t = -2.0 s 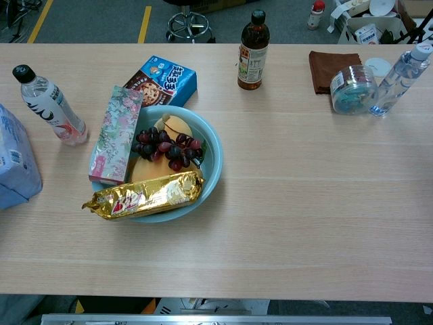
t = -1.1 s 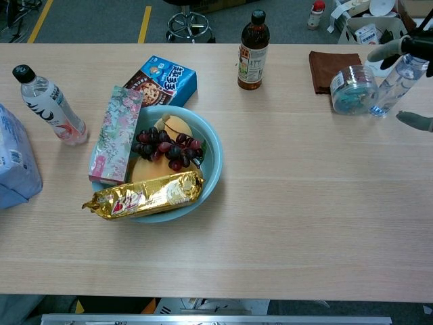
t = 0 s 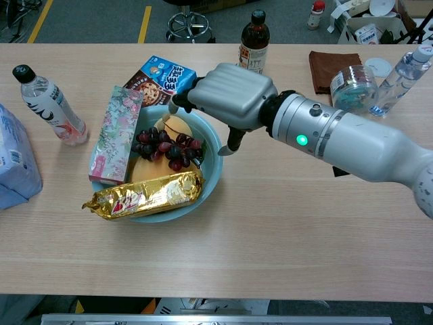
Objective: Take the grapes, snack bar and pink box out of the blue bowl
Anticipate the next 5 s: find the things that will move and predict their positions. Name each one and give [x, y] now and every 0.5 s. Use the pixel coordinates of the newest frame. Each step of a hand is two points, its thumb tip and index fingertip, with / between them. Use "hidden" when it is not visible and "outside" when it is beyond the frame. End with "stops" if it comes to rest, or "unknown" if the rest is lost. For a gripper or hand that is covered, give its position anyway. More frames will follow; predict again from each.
bunch of dark grapes: [169, 147] [164, 146] [161, 147] [173, 150] [185, 143] [230, 89] [280, 91] [284, 112] stops
pink floral box: [116, 135] [114, 135] [112, 136] [116, 134] [127, 130] stops
blue plastic bowl: [156, 163] [156, 164] [156, 164] [158, 163] [166, 165] stops
right robot hand: [220, 153]/[171, 112] [189, 163]/[138, 124] [182, 167]/[134, 132] [173, 157]/[148, 136] [181, 146]/[155, 126] [231, 94]/[204, 72] [289, 81]/[259, 45] [285, 112]/[238, 51] [239, 173]/[170, 110] [212, 216]/[135, 162] [192, 221]/[129, 176]

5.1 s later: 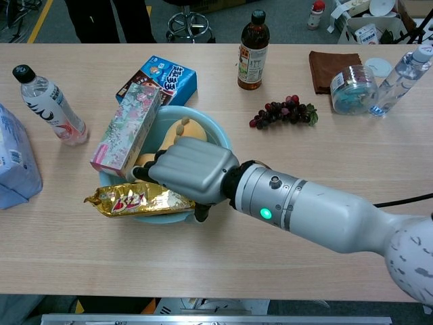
gold-wrapped snack bar: [149, 197] [161, 183] [257, 103] [313, 117] [329, 135] [318, 144] stops
left robot hand: outside outside outside outside outside outside outside [24, 158]/[63, 114] [63, 164]/[108, 127] [74, 161]/[119, 131] [93, 165]/[137, 137]
right robot hand: [188, 220]/[129, 177] [187, 194]/[149, 164] [275, 116]/[245, 78] [329, 129]/[303, 100] [347, 141]/[320, 112] [357, 125]/[324, 81] [362, 65]/[349, 10] [384, 47]/[406, 0] [398, 51]/[424, 0] [403, 55]/[432, 0] [408, 58]/[432, 1]

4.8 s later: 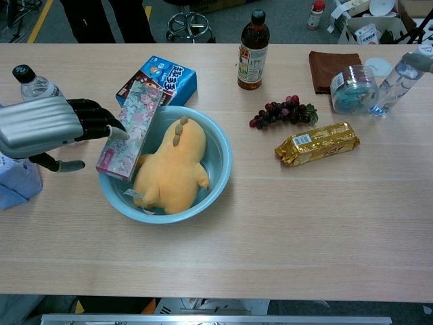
pink floral box: [130, 131] [138, 132] [144, 134] [137, 139] [137, 139] [137, 139] [137, 139] [138, 138] [127, 136] [116, 132] [94, 117]
left robot hand: [83, 165]/[128, 137] [106, 166]/[151, 138] [133, 171]/[179, 142] [131, 170]/[179, 135] [94, 164]/[147, 128] [95, 166]/[153, 144] [98, 169]/[156, 154] [101, 170]/[149, 162] [105, 173]/[138, 166] [105, 170]/[133, 162] [89, 158]/[117, 146]
right robot hand: [403, 58]/[432, 0] [416, 59]/[432, 2] [424, 60]/[432, 3] [426, 61]/[432, 5] [422, 64]/[432, 7] [425, 63]/[432, 7] [427, 63]/[432, 7] [429, 63]/[432, 7] [428, 63]/[432, 7] [428, 62]/[432, 6] [425, 61]/[432, 5]

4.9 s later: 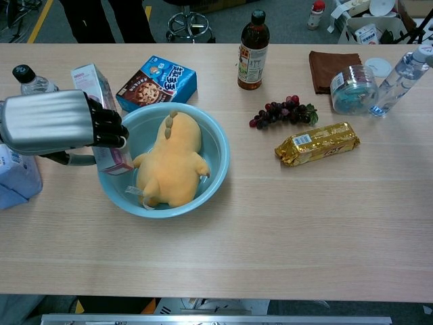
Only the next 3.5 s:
pink floral box: [103, 119] [56, 107] [37, 122] [48, 126] [70, 136] [106, 155] stops
clear bottle with black cap and white label: [53, 108] [52, 108] [37, 122] [42, 131] [51, 136] [71, 129] [81, 127] [80, 127]
left robot hand: [97, 160]/[124, 148] [55, 150]/[85, 137] [39, 167]/[69, 154] [49, 168]/[79, 157] [57, 167]/[93, 155] [52, 144]/[97, 118] [42, 118]/[81, 78] outside
right robot hand: [426, 60]/[432, 5] [419, 63]/[432, 5] [415, 67]/[428, 3] [421, 67]/[431, 6] [427, 67]/[432, 8] [430, 66]/[432, 8] outside outside

